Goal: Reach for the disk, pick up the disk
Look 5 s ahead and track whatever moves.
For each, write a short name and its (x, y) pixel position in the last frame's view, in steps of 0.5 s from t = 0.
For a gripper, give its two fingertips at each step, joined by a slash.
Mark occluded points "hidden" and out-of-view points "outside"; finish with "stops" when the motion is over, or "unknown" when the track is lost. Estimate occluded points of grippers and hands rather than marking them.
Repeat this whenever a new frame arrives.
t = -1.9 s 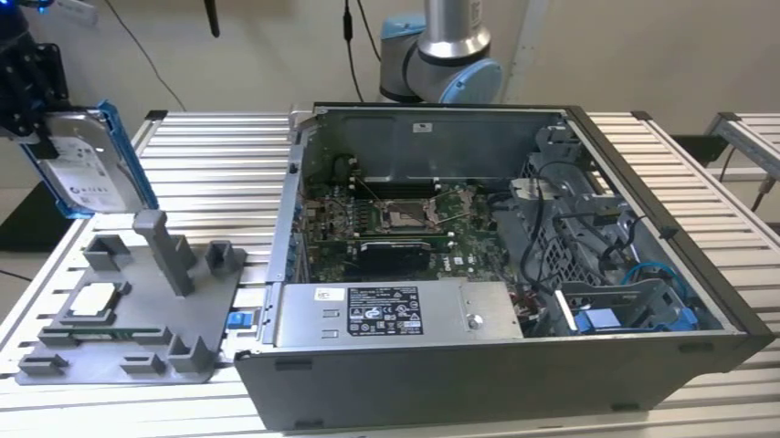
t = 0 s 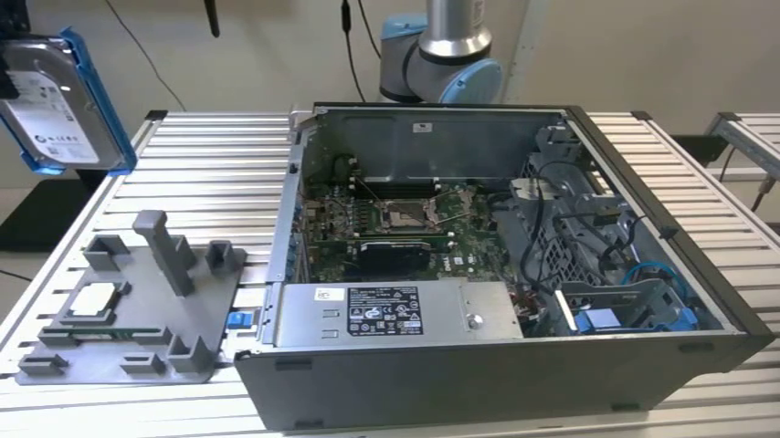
hard disk in blue caddy: (58, 103) (48, 83) (38, 63) (29, 47) (24, 38) (22, 34) (23, 34) (33, 34) (46, 34) (62, 34) (83, 34)
gripper: (20, 89)/(20, 89) (5, 67)/(5, 67) outside outside outside outside outside outside outside (13, 13)/(13, 13) (32, 13)/(32, 13)

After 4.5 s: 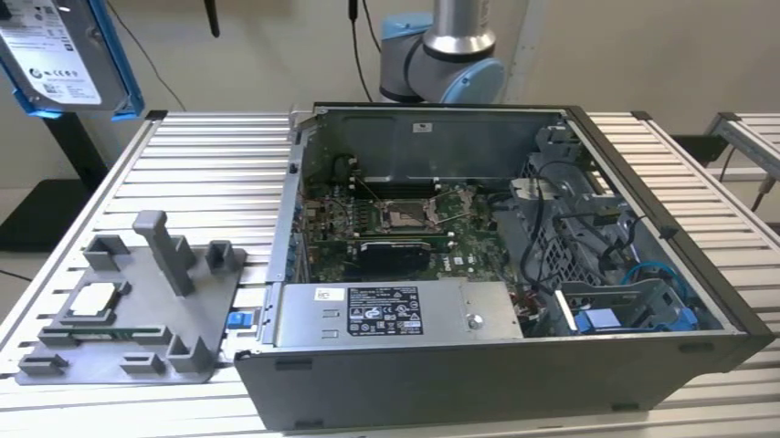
hard disk in blue caddy: (62, 34) (83, 34) (101, 34) (119, 34) (139, 34) (159, 34) (179, 34) (199, 34) (227, 34) (250, 34) (267, 34)
gripper: (13, 13)/(13, 13) (32, 13)/(32, 13) (54, 14)/(54, 14) (74, 14)/(74, 14) (95, 15)/(95, 15) (118, 15)/(118, 15) (140, 16)/(140, 16) (162, 16)/(162, 16) (184, 16)/(184, 16) (215, 17)/(215, 17) (236, 17)/(236, 17)

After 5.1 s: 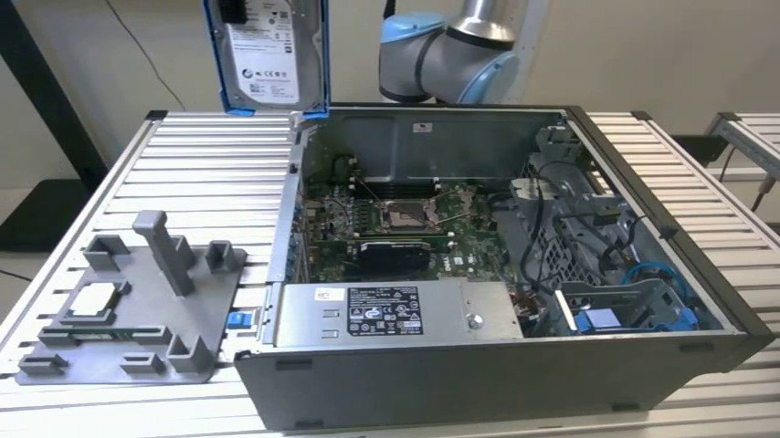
hard disk in blue caddy: (271, 34) (291, 34) (310, 34) (331, 34) (352, 34) (370, 34) (387, 34) (404, 34) (422, 34) (443, 34) (465, 35)
gripper: (240, 17)/(240, 17) (262, 17)/(262, 17) (284, 17)/(284, 17) (304, 18)/(304, 18) (325, 18)/(325, 18) (343, 18)/(343, 18) (361, 18)/(361, 18) (378, 19)/(378, 19) (396, 19)/(396, 19) (417, 19)/(417, 19) (440, 20)/(440, 20)

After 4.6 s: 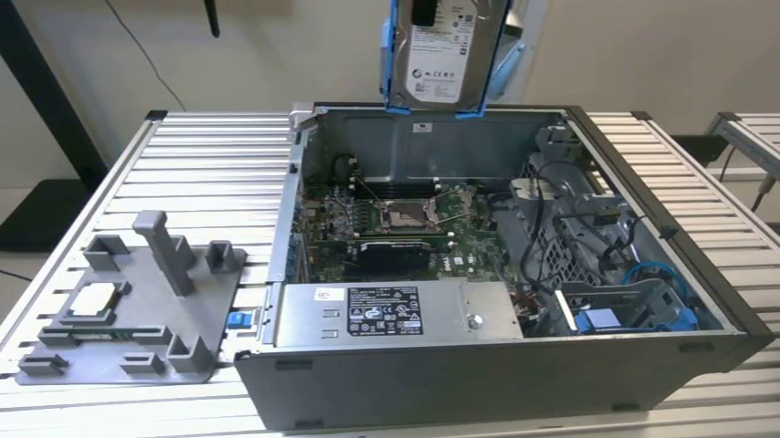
hard disk in blue caddy: (447, 34) (469, 35) (491, 35) (512, 36) (532, 36) (553, 36) (569, 37) (584, 37) (600, 38) stops
gripper: (422, 19)/(422, 19) (445, 20)/(445, 20) (468, 21)/(468, 21) (490, 21)/(490, 21) (512, 22)/(512, 22) (531, 22)/(531, 22) (552, 23)/(552, 23) (571, 24)/(571, 24) (579, 24)/(579, 24) stops

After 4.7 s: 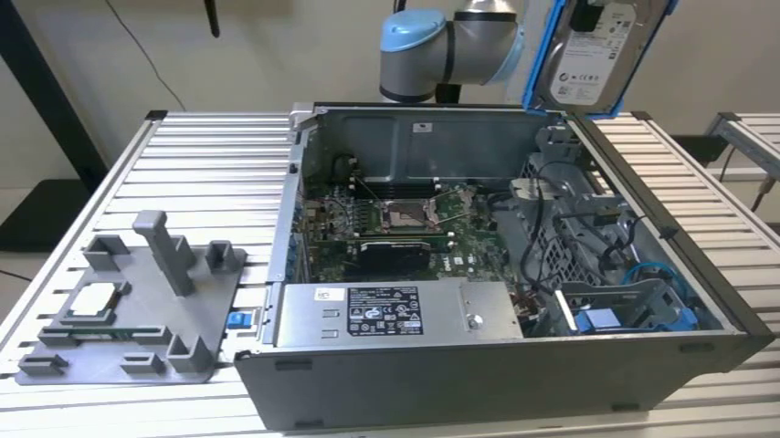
hard disk in blue caddy: (601, 38) (601, 38) (604, 40) (611, 44) (620, 52) (631, 60) (642, 69) (654, 78) (662, 87) (667, 96) (673, 105)
gripper: (580, 24)/(580, 24) (580, 24)/(580, 24) (581, 25)/(581, 25) (587, 30)/(587, 30) (595, 37)/(595, 37) (605, 46)/(605, 46) (616, 55)/(616, 55) (624, 63)/(624, 63) (633, 72)/(633, 72) (641, 81)/(641, 81) (649, 89)/(649, 89)

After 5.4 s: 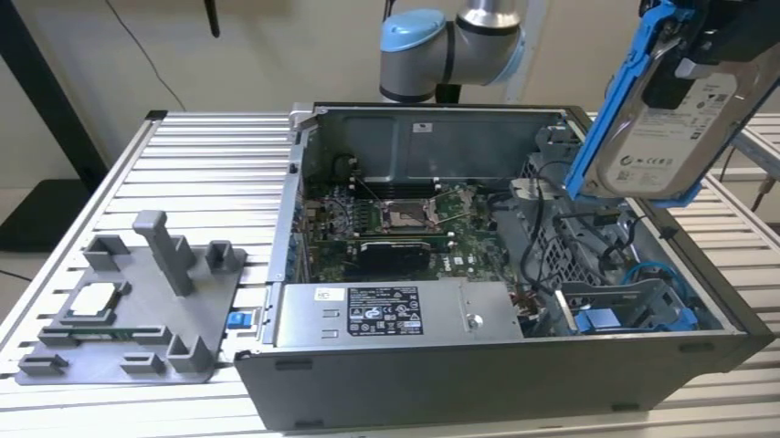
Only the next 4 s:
hard disk in blue caddy: (678, 112) (672, 117) (665, 123) (665, 139) (667, 152) (672, 165) (682, 189) (686, 210) (689, 223)
gripper: (654, 95)/(654, 95) (652, 101)/(652, 101) (641, 107)/(641, 107) (638, 120)/(638, 120) (640, 135)/(640, 135) (645, 150)/(645, 150) (655, 173)/(655, 173) (663, 198)/(663, 198) (665, 212)/(665, 212)

